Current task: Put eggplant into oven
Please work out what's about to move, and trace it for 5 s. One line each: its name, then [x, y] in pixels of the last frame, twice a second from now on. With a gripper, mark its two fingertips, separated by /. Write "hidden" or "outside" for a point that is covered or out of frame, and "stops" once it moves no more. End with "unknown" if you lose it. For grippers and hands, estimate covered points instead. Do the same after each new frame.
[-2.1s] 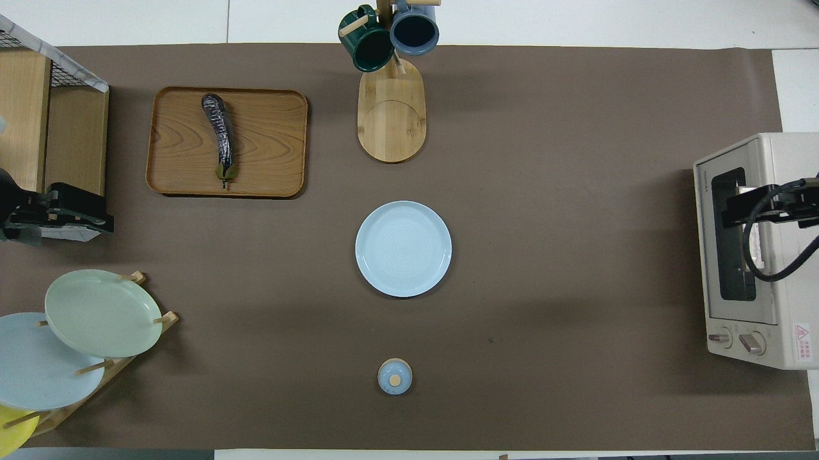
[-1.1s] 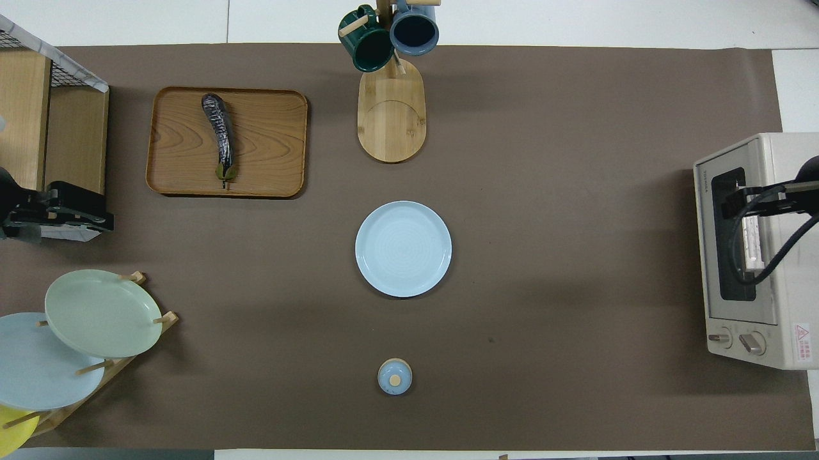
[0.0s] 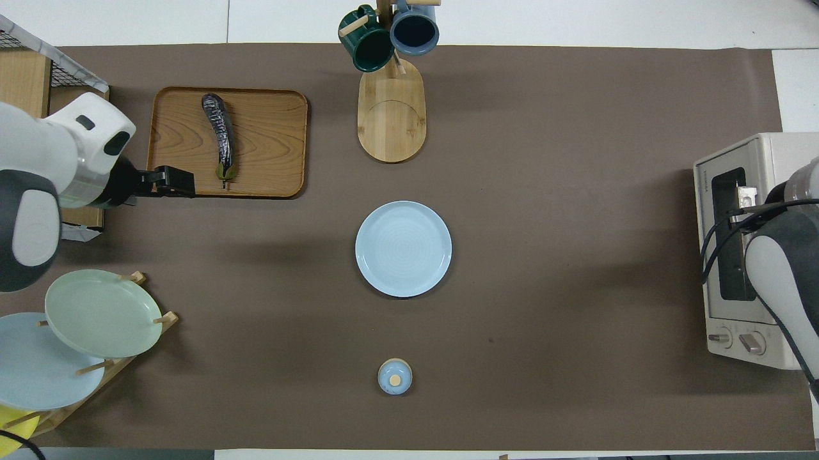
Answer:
dark purple eggplant: [220, 137] [220, 137] [220, 137] [220, 137] [226, 140] [258, 174] [363, 233] [404, 248] stops
oven door with glass window: [737, 234] [710, 234] [677, 237] [663, 239] stops
robot's left gripper: [187, 189]/[133, 196] [228, 159]/[183, 166] [247, 142]/[206, 149] [244, 148]/[214, 151] [234, 153]/[222, 154] [279, 192]/[266, 195] [393, 250]/[380, 254] [413, 252]/[387, 259] [344, 209]/[297, 223] [228, 180]/[180, 191] [197, 176]/[146, 186]
robot's right gripper: [746, 225]/[746, 225] [698, 227]/[697, 227] [640, 230]/[640, 230] [608, 229]/[608, 229] [566, 210]/[560, 210] [585, 214]/[560, 213] [589, 213]/[559, 213] [589, 213]/[560, 212] [587, 213]/[557, 213] [456, 229]/[431, 230] [352, 239]/[334, 238]

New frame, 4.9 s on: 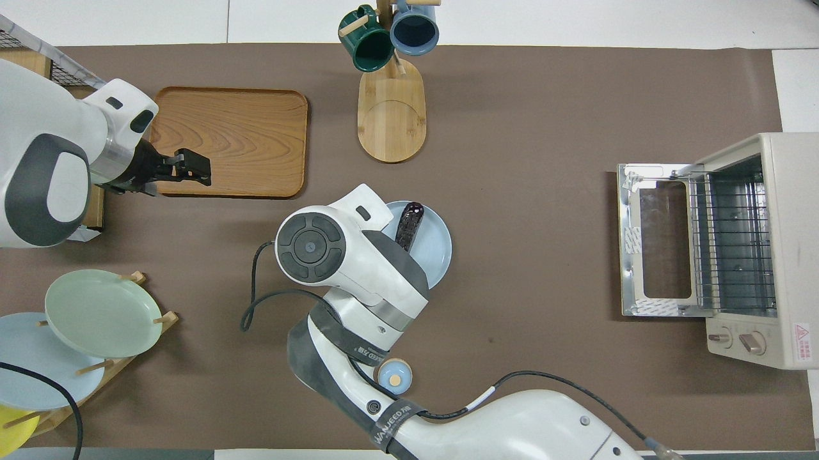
dark purple eggplant: [402, 245] [406, 245] [408, 247] [449, 243] [607, 228] hidden hidden hidden hidden hidden [747, 218]
light blue plate: [403, 249] [405, 248] [409, 251] [449, 249] [608, 241] hidden [737, 221] [732, 222] [722, 221] hidden [727, 225]
robot's left gripper: [204, 177]/[154, 187] [146, 181]/[84, 191] [124, 225]/[58, 231] [130, 210]/[67, 216] [106, 222]/[38, 227] [107, 219]/[39, 224] [100, 218]/[32, 224] stops
robot's right gripper: [355, 241]/[338, 241] [354, 250]/[336, 251] [364, 256]/[351, 256] [390, 255]/[389, 255] [537, 230]/[536, 230] [669, 237]/[668, 237] [687, 231]/[685, 231] [696, 232]/[682, 234] [673, 224]/[664, 225] [603, 214]/[602, 214] [603, 226]/[602, 226]

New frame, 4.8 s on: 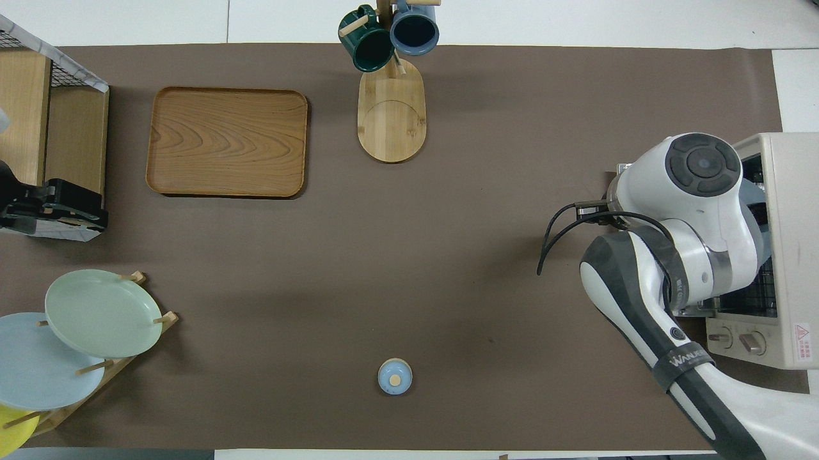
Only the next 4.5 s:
light blue plate: [727, 225] [727, 225] [727, 225] [727, 225] hidden [768, 226] stops
oven door with glass window: [663, 239] [663, 239] [663, 239] [667, 238] [701, 235] [732, 234] stops
robot's right gripper: [600, 218]/[599, 218] [598, 232]/[597, 232] [612, 237]/[612, 237] [616, 236]/[616, 236] [690, 214]/[690, 214] [738, 216]/[737, 216] [776, 228]/[766, 230] [812, 220]/[761, 230] [812, 219]/[745, 227] outside/[752, 217]

